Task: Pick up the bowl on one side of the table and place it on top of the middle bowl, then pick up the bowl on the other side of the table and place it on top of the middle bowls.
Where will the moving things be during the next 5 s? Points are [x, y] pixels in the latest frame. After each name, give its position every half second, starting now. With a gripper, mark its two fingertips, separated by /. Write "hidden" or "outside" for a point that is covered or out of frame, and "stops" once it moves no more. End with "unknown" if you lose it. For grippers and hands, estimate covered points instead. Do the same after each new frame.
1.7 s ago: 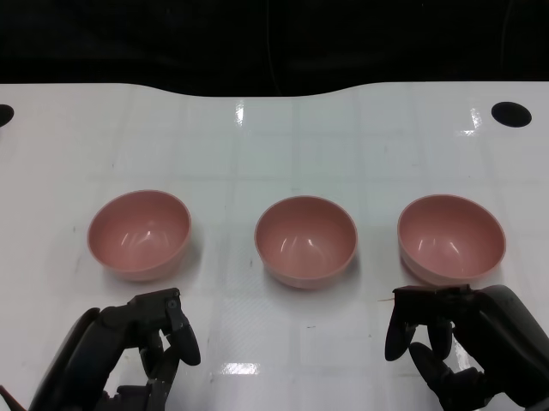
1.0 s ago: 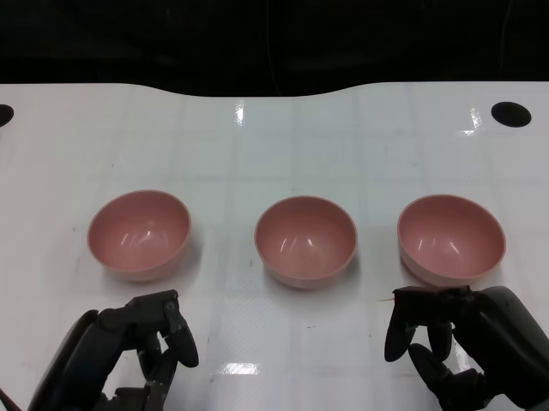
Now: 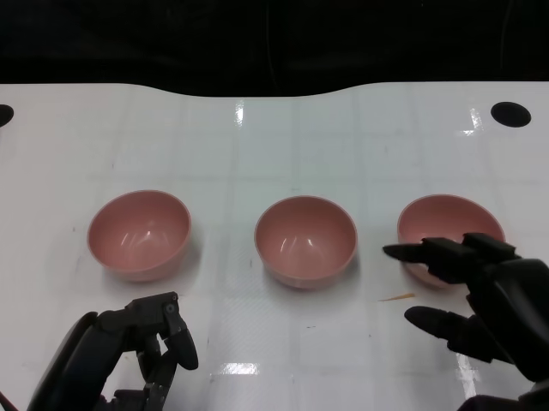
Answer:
pink bowl: [451, 241] [451, 241] [451, 241] [451, 237] [449, 227] [448, 217] [440, 196] [389, 180] [345, 176] [323, 206] [311, 232]
left gripper: [172, 352]/[193, 369] [174, 353]/[195, 369] [176, 353]/[198, 370] [179, 354]/[200, 370] [181, 355]/[202, 371] [184, 356]/[205, 373] [185, 356]/[205, 371] [186, 353]/[207, 368] [189, 351]/[209, 367] [192, 354]/[212, 371] [197, 354]/[217, 371]
right gripper: [405, 313]/[383, 249] [418, 308]/[398, 238] [431, 303]/[414, 226] [436, 295]/[423, 222] [431, 283]/[421, 228] [425, 271]/[419, 235] [414, 250]/[411, 228] [370, 239]/[367, 213] [334, 237]/[330, 209] [319, 263]/[312, 233] [310, 283]/[299, 252]

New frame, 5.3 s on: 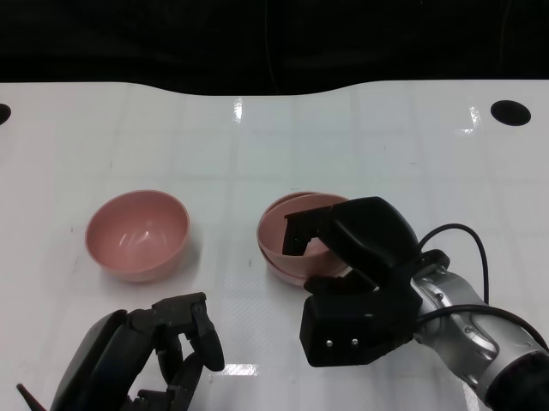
pink bowl: [309, 236] [300, 229] stops
left gripper: [198, 354]/[219, 370] [198, 354]/[219, 370] [196, 348]/[216, 363] [192, 345]/[213, 360] [187, 342]/[208, 357] [172, 328]/[193, 304] [158, 314]/[178, 251] [143, 300]/[162, 199] [142, 290]/[159, 217] [142, 282]/[156, 233] [142, 278]/[156, 246]
right gripper: [305, 285]/[292, 254] [283, 270]/[256, 215] [293, 287]/[260, 216] [338, 319]/[305, 229] [379, 331]/[348, 280] [393, 327]/[367, 300] [407, 323]/[386, 320] [420, 319]/[405, 340] [418, 317]/[402, 338] stops

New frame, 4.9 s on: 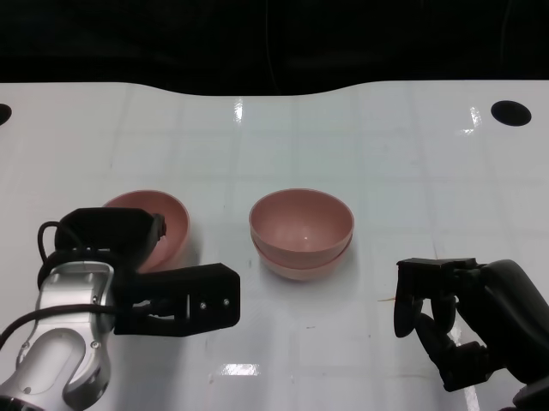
pink bowl: [139, 235] [130, 244] [164, 237] [200, 220] [230, 187] [260, 163] [283, 179] [295, 209] [303, 218] stops
left gripper: [142, 277]/[154, 242] [142, 280]/[160, 263] [153, 261]/[167, 240] [166, 239]/[175, 222] [192, 211]/[202, 199] [221, 190]/[231, 181] [243, 195]/[255, 185] [249, 222]/[262, 214] [256, 234]/[266, 231] [262, 244]/[281, 200] [251, 267]/[274, 173]
right gripper: [416, 314]/[400, 336] [416, 314]/[400, 336] [416, 314]/[400, 336] [416, 314]/[400, 336] [416, 315]/[399, 336] [416, 316]/[399, 337] [412, 319]/[395, 341] [410, 322]/[392, 344] stops

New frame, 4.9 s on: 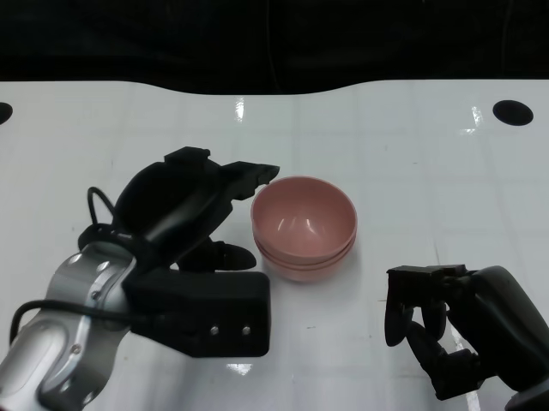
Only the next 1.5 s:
left gripper: [256, 261]/[280, 169] [235, 292]/[252, 191] [199, 308]/[235, 254] [164, 325]/[218, 317]

